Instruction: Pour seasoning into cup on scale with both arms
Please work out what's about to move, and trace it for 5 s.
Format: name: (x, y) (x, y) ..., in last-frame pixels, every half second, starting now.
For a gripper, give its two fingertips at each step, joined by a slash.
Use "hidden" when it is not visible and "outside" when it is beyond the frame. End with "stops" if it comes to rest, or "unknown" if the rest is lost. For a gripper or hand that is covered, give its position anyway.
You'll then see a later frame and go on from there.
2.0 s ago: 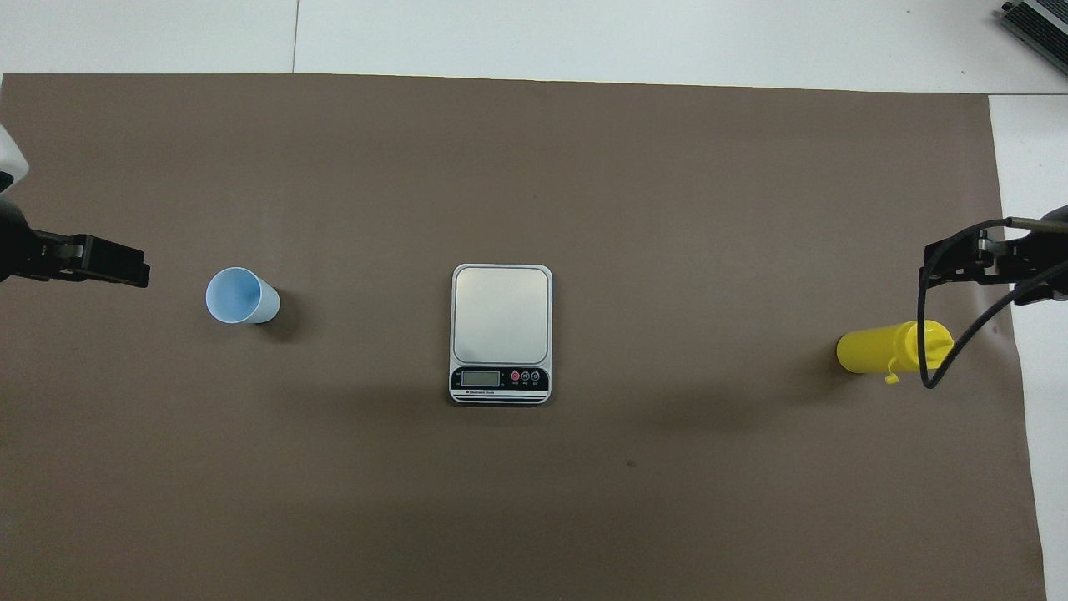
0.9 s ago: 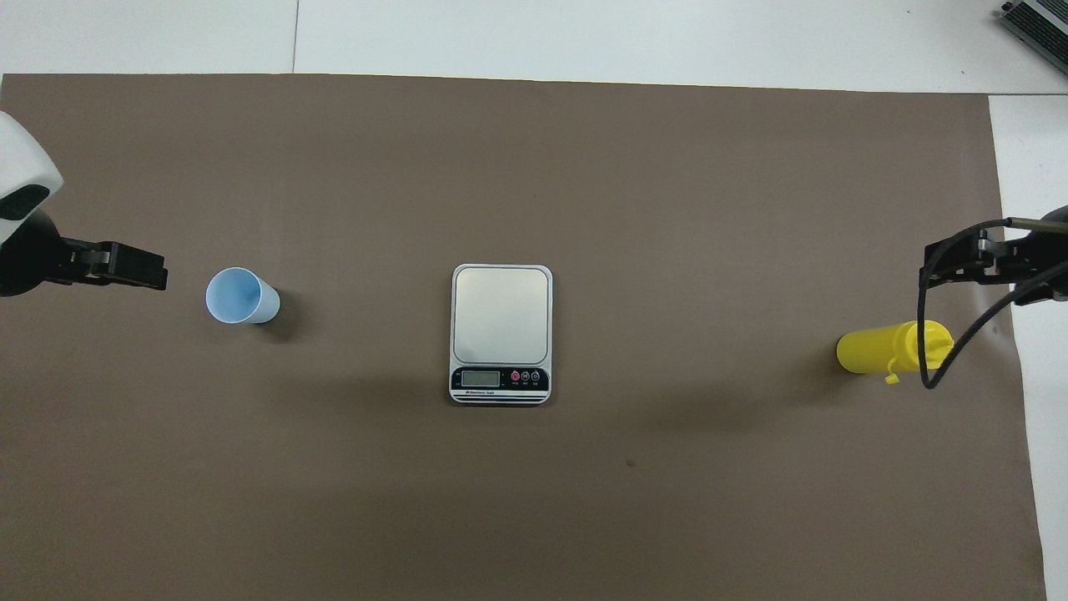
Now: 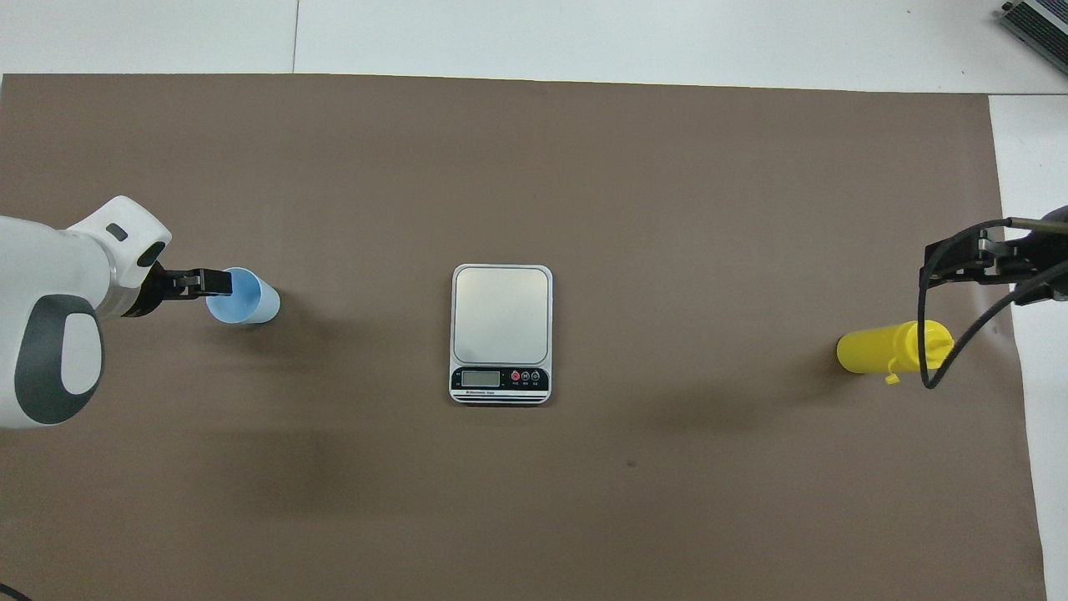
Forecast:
light blue cup: (242, 296) (242, 296) (240, 296) (240, 293) (234, 264) (422, 273) (501, 288) stops
robot's left gripper: (221, 285)/(157, 292) (241, 295)/(180, 304) (227, 299)/(212, 302) (208, 273)/(206, 273) (319, 263)/(317, 263) (445, 286)/(443, 287) (480, 295)/(478, 296) (479, 294)/(476, 295) (488, 291)/(467, 295) (466, 259)/(401, 274) (347, 250)/(274, 257)

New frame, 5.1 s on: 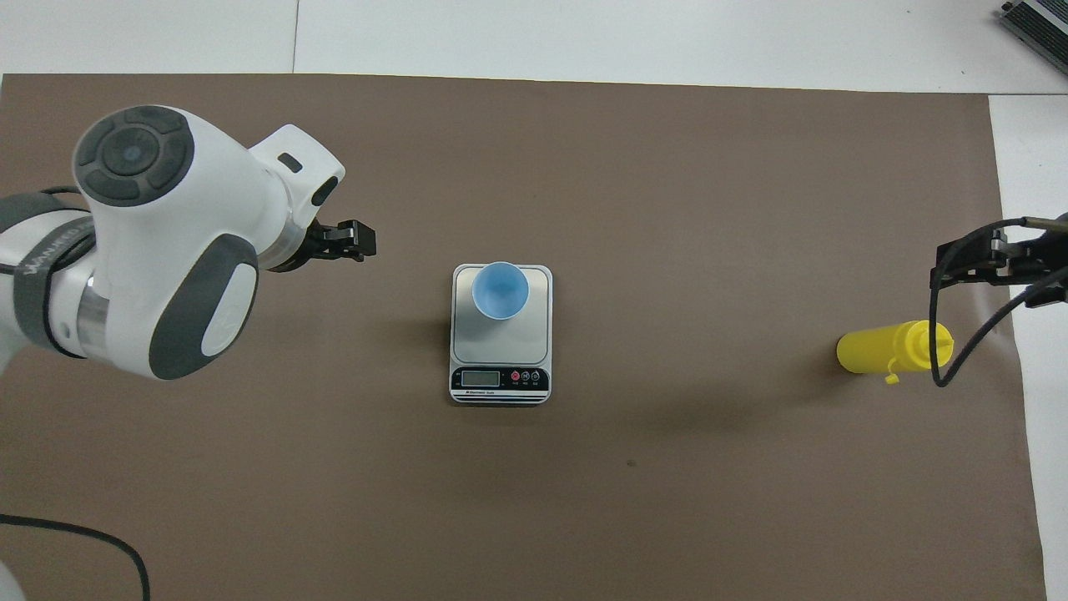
yellow squeeze bottle: (894, 349) (894, 349) (894, 349) (894, 349) (894, 349) (894, 348) (886, 326) (819, 264) (735, 213) (644, 194) (620, 181)
robot's left gripper: (325, 251)/(251, 256) (214, 266)/(131, 264) (165, 276)/(73, 269) (153, 277)/(60, 271) (133, 277)/(39, 271) stops
robot's right gripper: (1035, 296)/(946, 277) (1010, 309)/(941, 262) (990, 318)/(941, 267) (952, 327)/(912, 277) (914, 344)/(880, 293) (906, 381)/(871, 330) (883, 347)/(865, 310) (809, 284)/(799, 248) (737, 231)/(735, 194) (661, 209)/(661, 171) (621, 195)/(612, 160)

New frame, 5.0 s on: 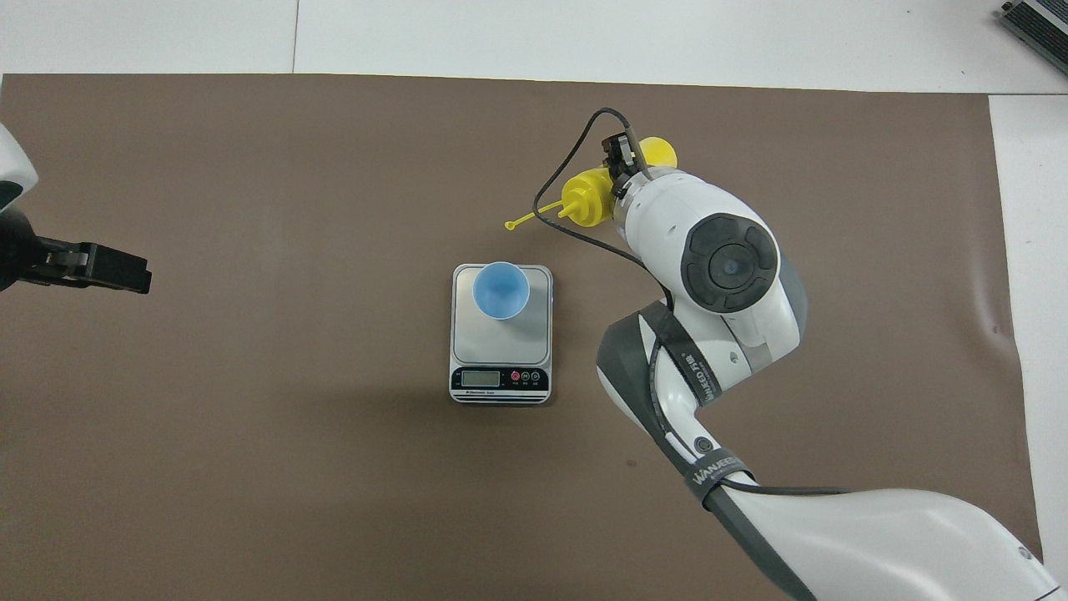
yellow squeeze bottle: (619, 180) (611, 183) (584, 172) (554, 184) (542, 190) (543, 185) (549, 176) (563, 168) (595, 161) (610, 163) (648, 195)
robot's right gripper: (620, 196)/(610, 160) (602, 190)/(582, 161) (592, 183)/(568, 160) (556, 198)/(527, 181) (551, 198)/(520, 184) (551, 196)/(519, 182) (556, 185)/(527, 166) (565, 181)/(548, 150) (601, 170)/(600, 133) (617, 174)/(630, 137) (659, 212)/(663, 175)

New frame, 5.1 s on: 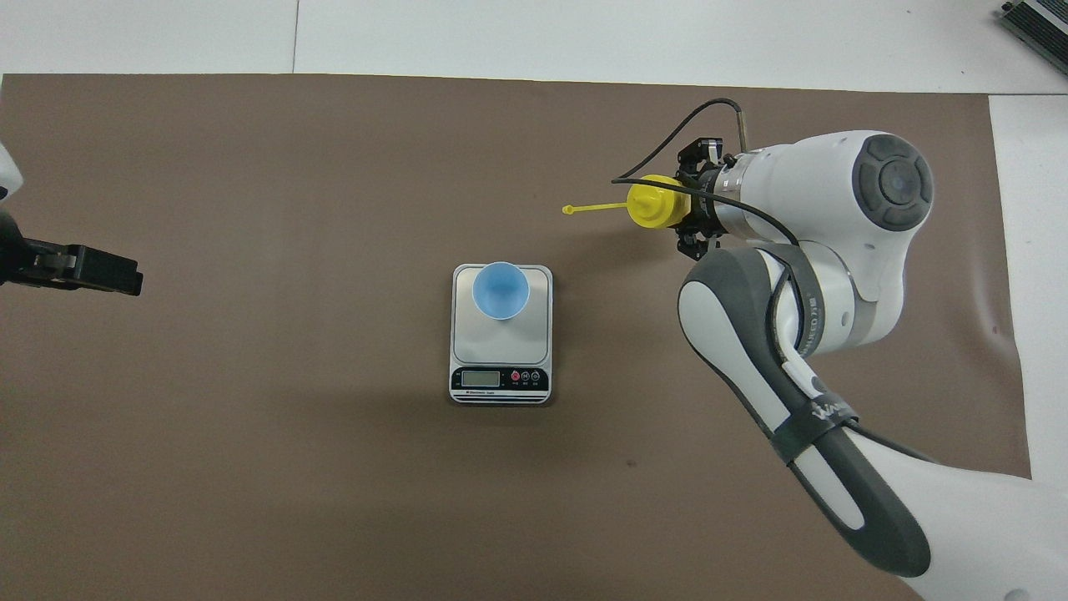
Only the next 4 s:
yellow squeeze bottle: (657, 204) (745, 255) (854, 303) (881, 323) (886, 329) stops
robot's right gripper: (672, 222)/(672, 185) (751, 268)/(736, 235) (851, 320)/(832, 288) (876, 350)/(859, 319) (927, 343)/(896, 285) (988, 326)/(938, 287) (983, 294)/(910, 276) (961, 297)/(877, 290) (945, 296)/(861, 292)

